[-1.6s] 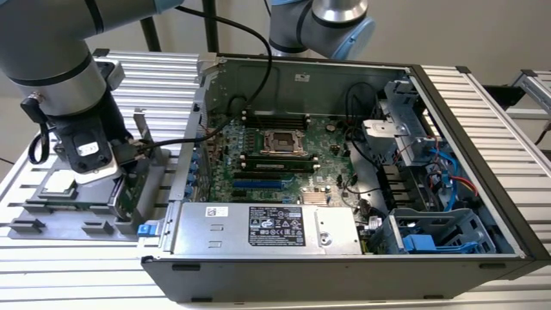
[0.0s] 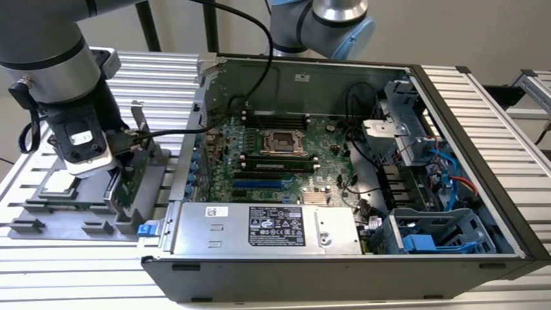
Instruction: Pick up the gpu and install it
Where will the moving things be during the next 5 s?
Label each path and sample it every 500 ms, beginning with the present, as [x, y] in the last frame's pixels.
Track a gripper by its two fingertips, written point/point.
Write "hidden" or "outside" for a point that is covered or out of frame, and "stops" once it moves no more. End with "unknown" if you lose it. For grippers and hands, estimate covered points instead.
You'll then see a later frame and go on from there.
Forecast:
green graphics card: [129, 175] [127, 172] [126, 168] [124, 164] [122, 161] [121, 157] [119, 154] [118, 150] [116, 147] [115, 143] [114, 140]
gripper: [127, 175]/[127, 175] [125, 172]/[125, 172] [123, 169]/[123, 169] [122, 166]/[122, 166] [120, 162]/[120, 162] [118, 159]/[118, 159] [116, 156]/[116, 156] [114, 152]/[114, 152] [113, 150]/[113, 150] [111, 146]/[111, 146] [109, 143]/[109, 143]

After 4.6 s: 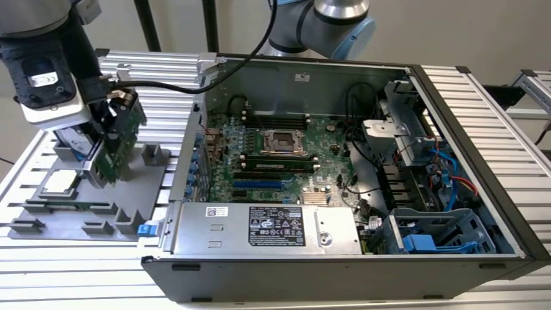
green graphics card: [114, 142] [113, 139] [111, 135] [109, 131] [108, 127] [106, 123] [104, 119] [102, 116] [100, 112] [99, 109] [97, 105]
gripper: [111, 146]/[111, 146] [109, 142]/[109, 142] [107, 138]/[107, 138] [105, 135]/[105, 135] [103, 131]/[103, 131] [101, 127]/[101, 127] [99, 123]/[99, 123] [97, 120]/[97, 120] [95, 116]/[95, 116] [93, 113]/[93, 113] [91, 109]/[91, 109]

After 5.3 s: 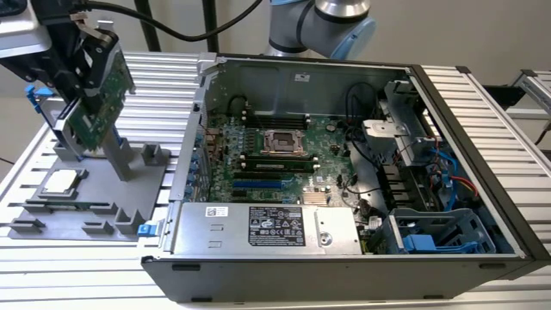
green graphics card: [96, 102] [95, 100] [93, 97] [92, 94] [90, 91] [89, 89] [88, 87] [87, 85] [85, 83] stops
gripper: [90, 107]/[90, 107] [88, 103]/[88, 103] [86, 99]/[86, 99] [84, 96]/[84, 96] [83, 93]/[83, 93] [81, 91]/[81, 91] [80, 89]/[80, 89] [79, 86]/[79, 86] [78, 84]/[78, 84] stops

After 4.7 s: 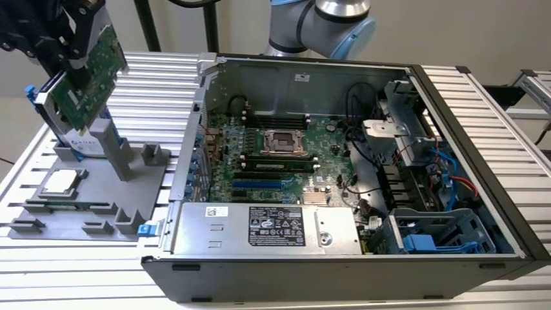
green graphics card: [84, 80] [84, 80] [84, 79] [85, 79] [89, 80] [94, 81] [99, 82] [104, 82] [109, 83] [114, 84] [118, 85]
gripper: [76, 82]/[76, 82] [76, 81]/[76, 81] [76, 81]/[76, 81] [77, 81]/[77, 81] [81, 81]/[81, 81] [87, 81]/[87, 81] [92, 81]/[92, 81] [98, 81]/[98, 81] [103, 81]/[103, 81] [108, 82]/[108, 82] [113, 82]/[113, 82]

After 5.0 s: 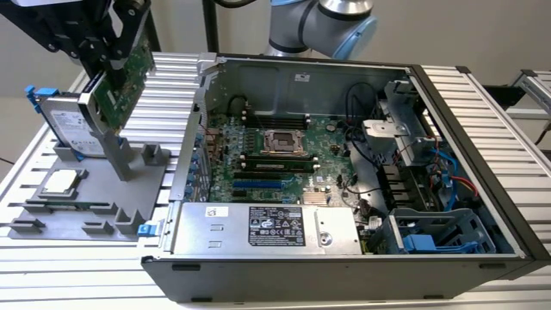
green graphics card: [118, 85] [122, 86] [127, 86] [131, 87] [135, 87] [139, 87] [144, 88] [149, 88] [153, 89] [158, 89] [162, 90]
gripper: [113, 82]/[113, 82] [118, 82]/[118, 82] [123, 82]/[123, 82] [128, 82]/[128, 82] [132, 82]/[132, 82] [137, 82]/[137, 82] [141, 83]/[141, 83] [146, 83]/[146, 83] [151, 83]/[151, 83] [156, 83]/[156, 83] [161, 83]/[161, 83]

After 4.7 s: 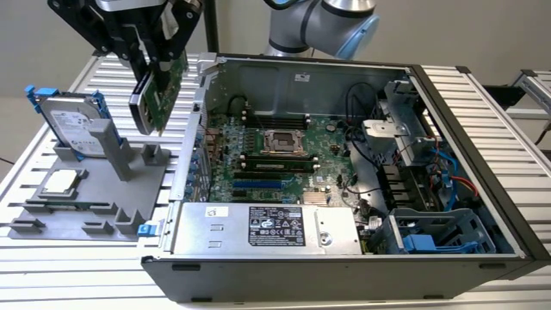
green graphics card: [159, 90] [164, 90] [168, 90] [174, 91] [179, 91] [185, 92] [191, 92] [197, 92] [204, 93] [210, 94] [217, 94]
gripper: [158, 83]/[158, 83] [163, 83]/[163, 83] [168, 83]/[168, 83] [173, 83]/[173, 83] [180, 84]/[180, 84] [187, 84]/[187, 84] [194, 84]/[194, 84] [201, 84]/[201, 84] [208, 84]/[208, 84] [216, 85]/[216, 85] [222, 85]/[222, 85]

